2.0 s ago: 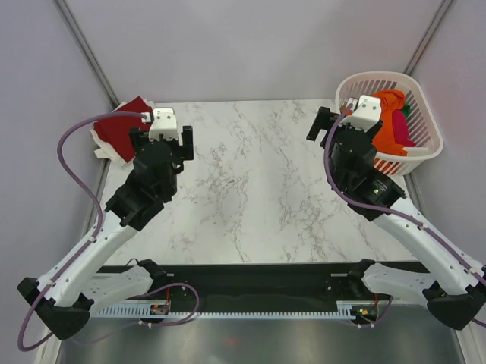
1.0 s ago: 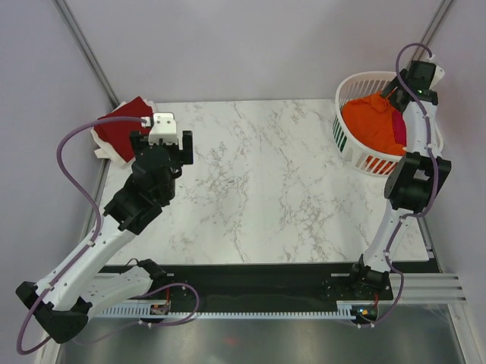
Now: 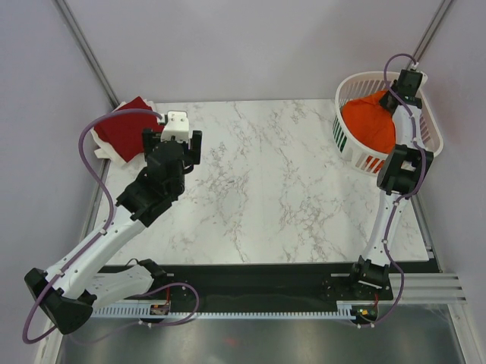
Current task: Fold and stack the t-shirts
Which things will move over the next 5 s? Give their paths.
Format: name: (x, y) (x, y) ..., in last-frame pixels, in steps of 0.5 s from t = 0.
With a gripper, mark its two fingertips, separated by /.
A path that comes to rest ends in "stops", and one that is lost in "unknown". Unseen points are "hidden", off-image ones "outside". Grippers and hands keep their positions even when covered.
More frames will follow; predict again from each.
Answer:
orange t-shirt: (372, 122) (367, 103) (331, 115) (282, 166) (278, 169) (278, 169) (278, 169) (272, 172) (195, 177) (189, 185) (189, 183)
robot's left gripper: (159, 138)/(189, 139) (159, 138)/(189, 139) (151, 138)/(182, 137) (189, 143)/(216, 149) (219, 179)/(242, 180) (218, 150)/(237, 147) (227, 149)/(237, 148) (220, 146)/(220, 146) (187, 165)/(187, 165) (182, 195)/(182, 195) (183, 205)/(183, 205)
robot's right gripper: (383, 103)/(384, 104) (370, 59)/(371, 60) (273, 81)/(286, 79) (295, 152)/(320, 155) (299, 167)/(323, 170) (300, 176)/(324, 178) (299, 180)/(322, 183) (300, 180)/(323, 183) (261, 180)/(284, 177) (204, 165)/(225, 159) (183, 172)/(198, 167)

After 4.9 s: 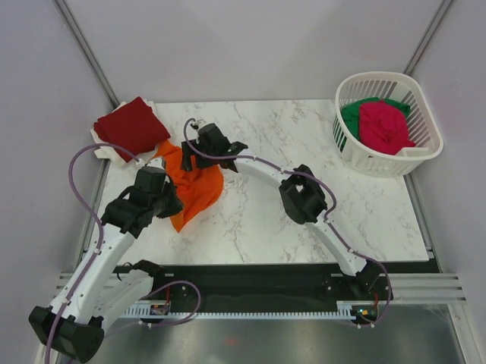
orange t-shirt: (188, 184) (193, 182) (257, 201) (258, 205) (257, 206) (257, 206) (257, 203) (260, 190) (260, 193) stops
robot's left gripper: (182, 205)/(182, 205) (183, 205)/(183, 205) (184, 203)/(184, 203) (191, 204)/(191, 204) (190, 201)/(190, 201) (190, 201)/(190, 201) (186, 198)/(186, 198) (176, 193)/(176, 193) stops
robot's right gripper: (182, 168)/(199, 163) (208, 168)/(208, 168) (284, 165)/(309, 168) (249, 149)/(271, 147) (246, 179)/(265, 173) (257, 174)/(260, 173) (263, 145)/(263, 145) (338, 149)/(369, 159) (315, 165)/(343, 170) (299, 212)/(319, 214) (296, 208)/(313, 209)

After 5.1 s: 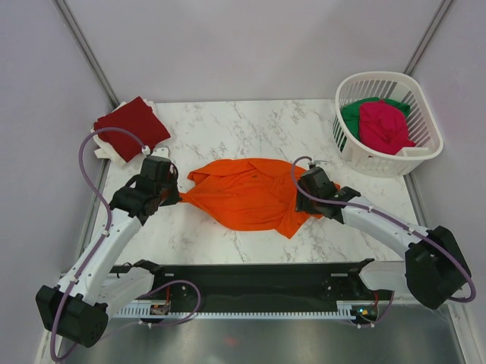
orange t-shirt: (260, 195) (260, 194) (258, 188) (234, 170) (280, 206) (260, 205) (241, 202) stops
robot's left gripper: (177, 194)/(177, 194) (176, 194)/(176, 194) (174, 186)/(174, 186) (121, 135)/(121, 135) (103, 139)/(103, 139) (172, 120)/(172, 120) (160, 128)/(183, 124) (166, 170)/(188, 166) (160, 194)/(181, 189) (158, 191)/(179, 187) (157, 191)/(179, 186)
robot's right gripper: (297, 206)/(314, 207) (308, 204)/(308, 204) (314, 159)/(314, 159) (399, 108)/(399, 108) (444, 115)/(444, 115) (296, 77)/(296, 77) (288, 104)/(311, 108) (268, 117)/(285, 120) (262, 130)/(277, 133) (264, 138)/(274, 140) (261, 131)/(265, 132)

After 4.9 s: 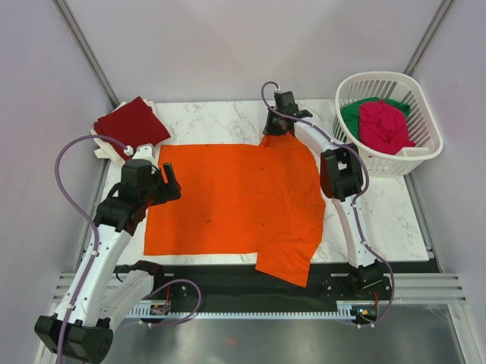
orange t-shirt: (239, 202) (239, 202) (239, 202) (240, 200) (244, 192) (250, 180) stops
robot's left gripper: (157, 191)/(179, 186) (157, 191)/(178, 186) (157, 190)/(178, 186) (156, 193)/(178, 189) (153, 194)/(174, 189) (152, 194)/(173, 189) (165, 203)/(185, 195) (165, 234)/(179, 219) (163, 241)/(173, 226) (161, 235)/(168, 225) (166, 227)/(166, 227)
robot's right gripper: (264, 133)/(266, 133) (247, 128)/(261, 132) (255, 112)/(272, 114) (256, 136)/(271, 139) (261, 117)/(276, 123) (265, 107)/(281, 114) (275, 83)/(293, 89) (285, 125)/(304, 129) (273, 148)/(292, 151) (271, 156)/(291, 158) (287, 170)/(310, 175)

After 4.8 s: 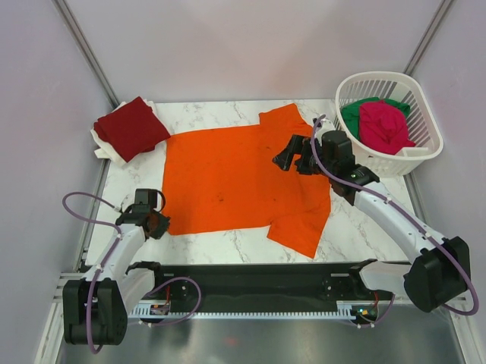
orange t-shirt: (250, 180) (250, 180) (250, 180) (250, 180) (246, 173) (244, 164) (245, 155) stops
robot's left gripper: (165, 228)/(165, 228) (167, 225)/(167, 225) (167, 224)/(167, 224) (168, 224)/(168, 224) (171, 206)/(171, 206) (164, 193)/(164, 193) (160, 169)/(160, 169) (166, 165)/(166, 165) (157, 169)/(170, 157) (144, 172)/(159, 159) (158, 191)/(173, 179)
robot's right gripper: (274, 159)/(295, 162) (303, 222)/(326, 228) (299, 243)/(319, 250) (304, 249)/(304, 249) (304, 205)/(304, 205) (298, 171)/(298, 171) (290, 143)/(290, 143) (292, 133)/(292, 133) (287, 127)/(307, 132) (303, 141)/(325, 146) (305, 168)/(322, 172)

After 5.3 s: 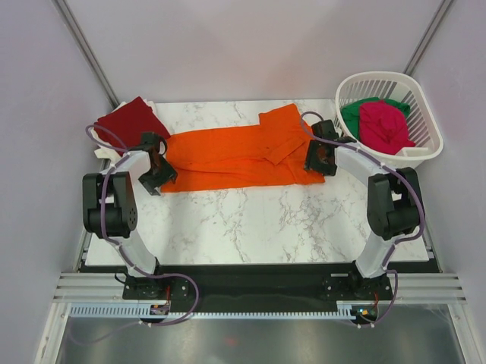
orange t-shirt: (246, 154) (247, 155) (251, 165) (253, 171) stops
robot's left gripper: (159, 193)/(173, 182) (165, 186)/(165, 186) (167, 197)/(167, 197) (162, 211)/(177, 195) (150, 199)/(170, 188) (147, 201)/(168, 192) (152, 205)/(171, 196) (153, 206)/(172, 197) (153, 206)/(172, 197) (154, 206)/(172, 197) (173, 202)/(189, 191)
robot's right gripper: (309, 171)/(323, 174) (317, 178)/(317, 178) (337, 184)/(337, 184) (328, 175)/(352, 184) (299, 168)/(308, 171) (292, 172)/(300, 174) (294, 171)/(295, 171) (288, 160)/(290, 160) (279, 153)/(283, 154) (282, 137)/(292, 139) (315, 185)/(324, 187)

